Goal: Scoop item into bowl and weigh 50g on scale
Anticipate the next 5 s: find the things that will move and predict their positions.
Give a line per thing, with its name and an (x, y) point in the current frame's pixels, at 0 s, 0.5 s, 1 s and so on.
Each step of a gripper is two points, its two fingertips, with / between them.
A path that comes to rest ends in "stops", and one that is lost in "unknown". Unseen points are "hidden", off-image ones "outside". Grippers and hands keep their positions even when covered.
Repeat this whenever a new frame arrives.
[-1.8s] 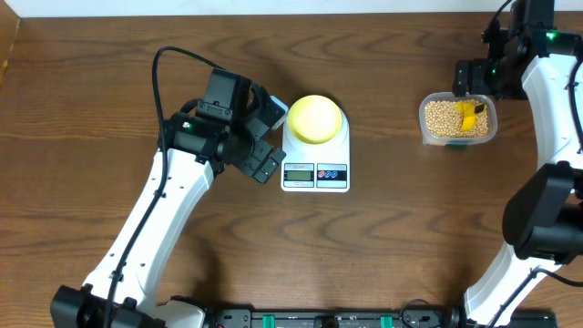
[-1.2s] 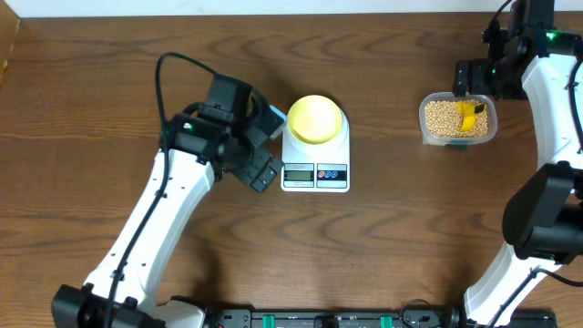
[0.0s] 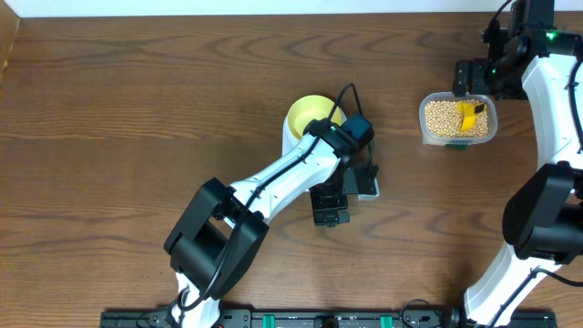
robot's left gripper: (328, 187)/(332, 226) (327, 191)/(329, 230) (325, 187)/(327, 225) (324, 180)/(327, 218) (325, 178)/(327, 216) (324, 167)/(327, 205) (323, 173)/(329, 212) (299, 153)/(319, 188) (229, 110)/(261, 129) (214, 102)/(247, 119) (214, 120)/(250, 127)

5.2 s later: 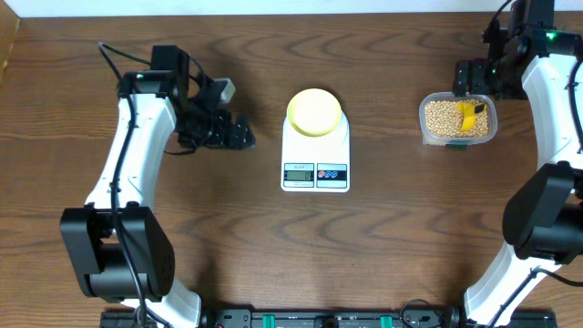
robot's left gripper: (219, 141)/(255, 144) (258, 150)/(296, 166) (267, 138)/(306, 151) (271, 105)/(311, 118) (272, 113)/(310, 124) (286, 124)/(325, 136) (276, 114)/(316, 126) (261, 154)/(301, 175) (260, 184)/(296, 206) (269, 181)/(292, 215) (271, 183)/(289, 218)

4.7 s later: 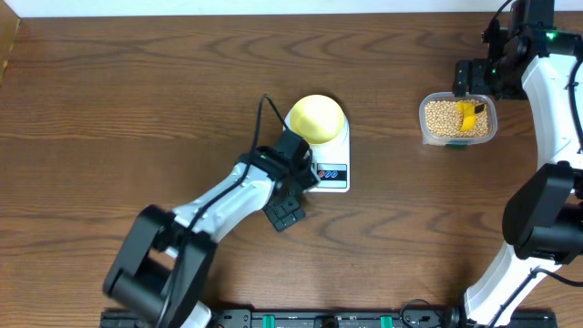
robot's left gripper: (268, 185)/(288, 219) (271, 183)/(289, 218) (272, 165)/(297, 198) (178, 111)/(223, 127) (135, 96)/(184, 103) (146, 101)/(194, 108) (204, 146)/(245, 152) (270, 179)/(306, 195) (277, 182)/(312, 201) (286, 183)/(320, 206) (284, 183)/(318, 206)

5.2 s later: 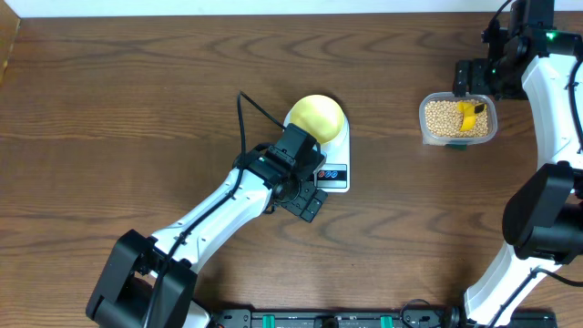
robot's right gripper: (456, 87)/(502, 90) (454, 87)/(500, 90) (463, 126)/(486, 129) (470, 125)/(476, 126) (474, 106)/(474, 106) (457, 96)/(497, 100) (464, 84)/(487, 86) (468, 87)/(483, 88) (460, 88)/(476, 89) (459, 98)/(477, 99) (459, 79)/(486, 79)

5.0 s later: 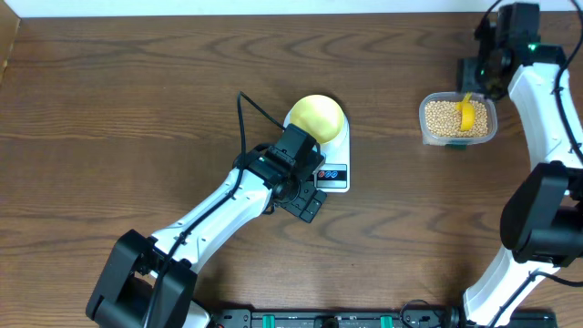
robot's right gripper: (459, 79)/(486, 79) (470, 79)/(473, 80) (474, 94)/(474, 94) (478, 97)/(478, 97) (476, 98)/(476, 98) (456, 105)/(491, 107) (460, 108)/(484, 109) (463, 110)/(476, 111) (469, 107)/(469, 107) (466, 108)/(466, 108) (477, 113)/(477, 113)

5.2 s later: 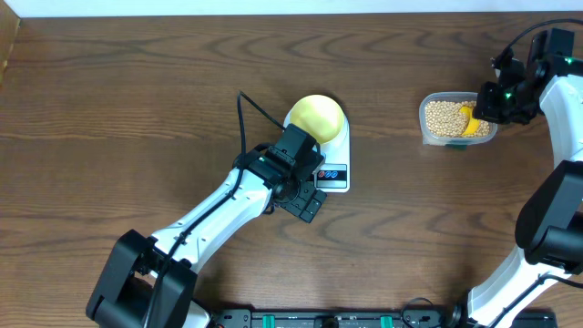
yellow scoop: (471, 118) (477, 110) (476, 108) (480, 108) (480, 113) (476, 117) (472, 117) (471, 117) stops
robot's right gripper: (476, 113)/(476, 113) (483, 105)/(483, 105) (477, 101)/(477, 101) (475, 97)/(475, 97) (475, 105)/(475, 105) (466, 111)/(466, 111) (467, 112)/(467, 112) (475, 114)/(475, 114) (476, 112)/(476, 112) (473, 114)/(473, 114) (486, 115)/(486, 115)

